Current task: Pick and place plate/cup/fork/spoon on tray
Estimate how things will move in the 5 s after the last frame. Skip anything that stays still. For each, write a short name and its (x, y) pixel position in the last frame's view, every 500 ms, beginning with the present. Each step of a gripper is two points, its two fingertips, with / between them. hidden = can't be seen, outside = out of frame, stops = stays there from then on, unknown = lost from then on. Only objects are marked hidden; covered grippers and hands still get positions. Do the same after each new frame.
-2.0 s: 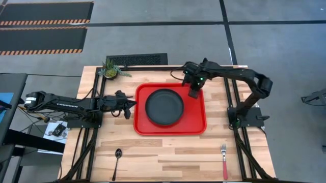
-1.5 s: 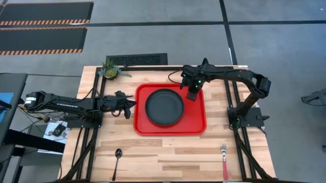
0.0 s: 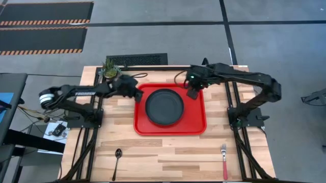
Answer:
dark round plate: (165, 107) (165, 106) (167, 103) (168, 101) (169, 102) (169, 102) (169, 102) (170, 106) (171, 109) stops
robot's left gripper: (144, 92)/(144, 92) (152, 93)/(152, 93) (150, 99)/(150, 99) (148, 95)/(148, 95) (141, 95)/(141, 95) (133, 101)/(133, 101) stops
robot's right gripper: (192, 87)/(193, 86) (199, 89)/(199, 89) (200, 95)/(200, 94) (196, 104)/(196, 104) (180, 119)/(181, 115) (173, 125)/(173, 118) (172, 121)/(172, 118) (172, 125)/(172, 124) (172, 129)/(172, 128) (172, 129)/(172, 127) (169, 128)/(169, 123)

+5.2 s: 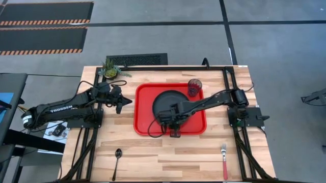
black spoon: (117, 164) (117, 164) (117, 164) (117, 164) (117, 164) (117, 164) (117, 164) (117, 164) (117, 164) (131, 149) (143, 132)
robot's left gripper: (132, 101)/(132, 101) (132, 104)/(132, 104) (133, 101)/(133, 101) (132, 108)/(132, 108) (128, 127)/(128, 127) (120, 151)/(122, 151) (118, 161)/(123, 162) (117, 161)/(122, 162) (119, 162)/(120, 162) (131, 157)/(131, 157) (144, 127)/(144, 127)
robot's right gripper: (172, 127)/(173, 122) (177, 127)/(177, 127) (187, 118)/(187, 118) (189, 116)/(189, 115) (190, 118)/(190, 118) (191, 115)/(191, 115) stops

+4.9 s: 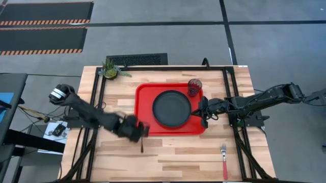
black spoon: (142, 136) (144, 117) (146, 105) (148, 105) stops
robot's left gripper: (143, 133)/(143, 133) (145, 104)/(145, 104) (147, 105)/(147, 105) (148, 102)/(148, 102) (149, 102)/(149, 102) (149, 105)/(149, 105) (149, 105)/(150, 104) (149, 104)/(150, 104) (149, 102)/(150, 102) (148, 96)/(149, 96) (150, 105)/(150, 105)
robot's right gripper: (191, 114)/(191, 114) (191, 114)/(191, 114) (191, 114)/(191, 113) (191, 114)/(191, 113) (191, 113)/(191, 112) (191, 113)/(191, 113) (191, 113)/(191, 113) (191, 113)/(191, 113) (191, 113)/(191, 113) (193, 114)/(193, 113) (199, 116)/(199, 116)

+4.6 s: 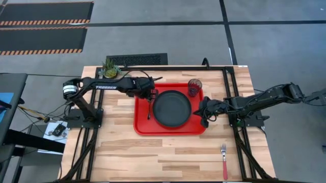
robot's left gripper: (148, 95)/(150, 96) (150, 105)/(150, 105) (146, 102)/(146, 102) (141, 103)/(141, 103) stops
robot's right gripper: (193, 114)/(193, 114) (200, 117)/(201, 116) (202, 124)/(203, 124) (190, 112)/(190, 112) (183, 106)/(183, 106) (189, 125)/(189, 125) (208, 148)/(208, 148) (221, 154)/(223, 153) (223, 156)/(228, 154) stops

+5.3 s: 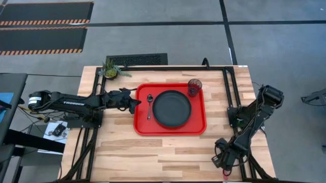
pink-handled fork: (224, 162) (224, 162) (217, 159) (207, 154) (202, 154) (202, 154) (200, 156) (195, 156) (187, 150) (173, 152) (157, 156)
robot's left gripper: (141, 102)/(141, 102) (141, 102)/(141, 102) (141, 102)/(141, 102) (141, 102)/(141, 102) (142, 104)/(142, 104) (142, 106)/(142, 106) (142, 106)/(142, 106) (142, 106)/(142, 106) (142, 107)/(142, 107) (136, 107)/(136, 107) (129, 108)/(129, 108)
robot's right gripper: (223, 160)/(228, 158) (222, 166)/(227, 162) (217, 163)/(220, 161) (203, 154)/(204, 153) (191, 148)/(192, 148) (198, 152)/(201, 152) (198, 156)/(202, 155) (195, 156)/(197, 155) (186, 152)/(188, 151) (166, 149)/(167, 148) (153, 154)/(154, 153)

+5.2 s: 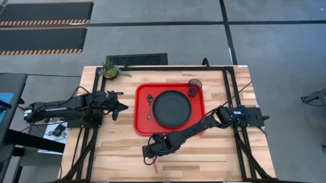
pink-handled fork: (151, 158) (151, 158) (151, 158) (151, 158) (151, 158) (151, 158) (151, 158) (151, 158) (151, 158) (150, 157) (125, 158)
robot's left gripper: (128, 107)/(128, 107) (128, 111)/(128, 111) (128, 112)/(128, 112) (129, 105)/(129, 105) (133, 107)/(133, 107) (140, 112)/(140, 112) (151, 136)/(151, 136) (151, 156)/(152, 156) (151, 158)/(156, 158) (151, 157)/(152, 157) (127, 157)/(127, 157)
robot's right gripper: (153, 154)/(154, 154) (152, 154)/(152, 154) (157, 148)/(157, 147) (167, 138)/(167, 138) (181, 120)/(181, 120) (189, 110)/(189, 110) (194, 108)/(194, 107) (195, 108)/(195, 108) stops

